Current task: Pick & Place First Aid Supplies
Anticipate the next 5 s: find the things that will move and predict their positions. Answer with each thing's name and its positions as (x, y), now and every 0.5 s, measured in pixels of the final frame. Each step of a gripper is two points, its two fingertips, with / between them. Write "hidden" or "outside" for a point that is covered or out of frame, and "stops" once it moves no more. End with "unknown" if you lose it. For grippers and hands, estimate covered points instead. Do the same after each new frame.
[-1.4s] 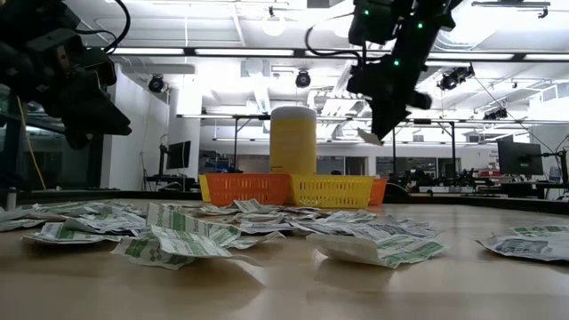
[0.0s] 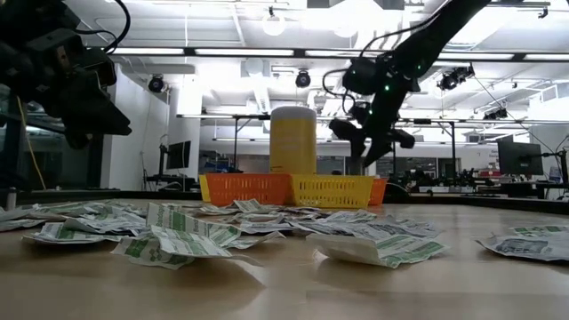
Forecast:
small white bandage packet: (363, 220) (363, 220) (363, 220) (363, 220) (363, 219) (362, 219) (361, 218) (361, 216) (340, 142) (343, 156) (346, 169)
robot's right gripper: (352, 165)/(362, 166) (336, 147)/(343, 150) (346, 143)/(349, 149) (367, 163)/(358, 164) (357, 190)/(359, 193) (356, 207)/(363, 210) (362, 225)/(366, 226) (363, 211)/(363, 211) (348, 144)/(348, 144) (358, 150)/(358, 150) (354, 164)/(354, 164)

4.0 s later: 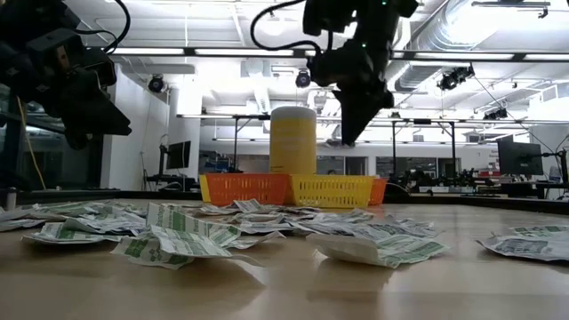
small white bandage packet: (340, 142) (343, 156) (346, 169) hidden hidden hidden hidden hidden hidden hidden hidden
green and white bandage packet: (541, 231) (541, 231) (541, 231) (541, 231) (541, 231) (541, 231) (541, 231) (539, 232) (537, 232) (522, 226) (424, 154)
robot's right gripper: (348, 144)/(348, 144) (358, 150)/(358, 150) (354, 164)/(354, 164) (352, 170)/(349, 168) (379, 153)/(379, 154) (474, 159)/(468, 165) (537, 198)/(520, 203) (547, 231)/(521, 230) (552, 254)/(536, 250) (526, 236)/(526, 236) (427, 146)/(427, 146)

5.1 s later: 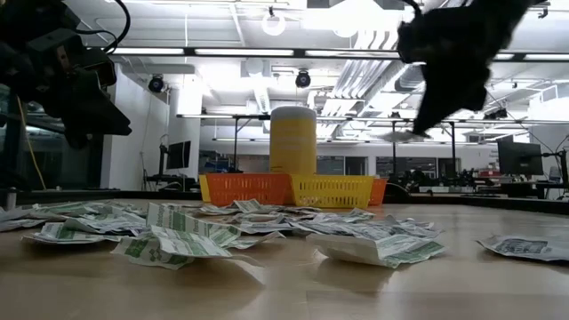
green and white bandage packet: (400, 137) (379, 148) (359, 160) (342, 169) hidden hidden hidden hidden hidden hidden hidden
robot's right gripper: (413, 135)/(413, 135) (384, 122)/(384, 122) (368, 146)/(368, 146) (354, 168)/(354, 168) (352, 174)/(354, 174) (357, 151)/(369, 153) (418, 130)/(425, 137) (547, 150)/(552, 165) outside outside outside

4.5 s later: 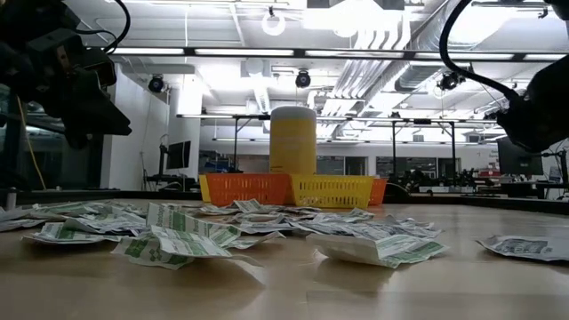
white first aid packet: hidden hidden hidden (460, 157) (401, 161) (342, 165) (336, 178) hidden hidden hidden hidden
robot's right gripper: outside outside outside (464, 170)/(464, 170) (371, 137)/(371, 137) (339, 159)/(339, 159) (348, 177)/(348, 177) (346, 173)/(354, 172) (374, 154)/(378, 157) (425, 167)/(422, 173) (430, 188)/(430, 195)

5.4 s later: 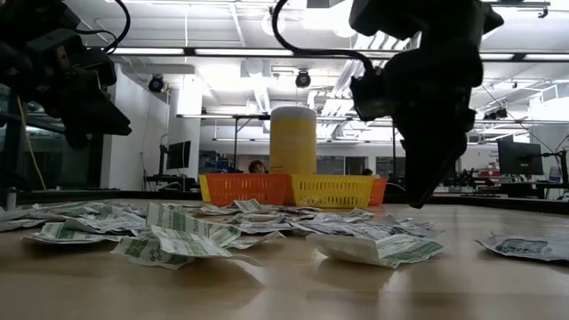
white printed packet: (400, 226) (400, 226) (399, 225) (373, 172) (342, 155) (331, 159) (336, 171) hidden hidden hidden hidden
robot's right gripper: (411, 204)/(414, 208) (416, 241)/(421, 240) (427, 248)/(427, 248) (396, 171)/(396, 171) (354, 151)/(354, 151) (340, 152)/(340, 152) (346, 170)/(346, 170) (345, 166)/(352, 167) (367, 154)/(372, 157) (431, 142)/(415, 148) (512, 140)/(504, 152)

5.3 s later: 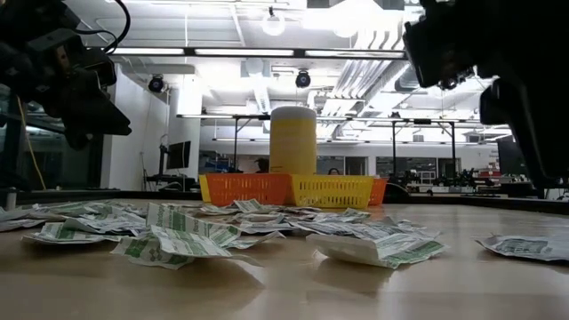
white packet with dark print: (531, 247) (531, 248) (531, 244) (505, 207) (420, 137) (379, 147) (338, 157) hidden hidden hidden hidden
robot's right gripper: (561, 180)/(549, 190) (541, 252)/(537, 249) (531, 266)/(530, 263) (496, 210)/(496, 210) (417, 141)/(417, 141) (362, 151)/(362, 151) (338, 158)/(338, 158) (337, 168)/(340, 169) (343, 167)/(353, 169) (429, 151)/(433, 153) outside

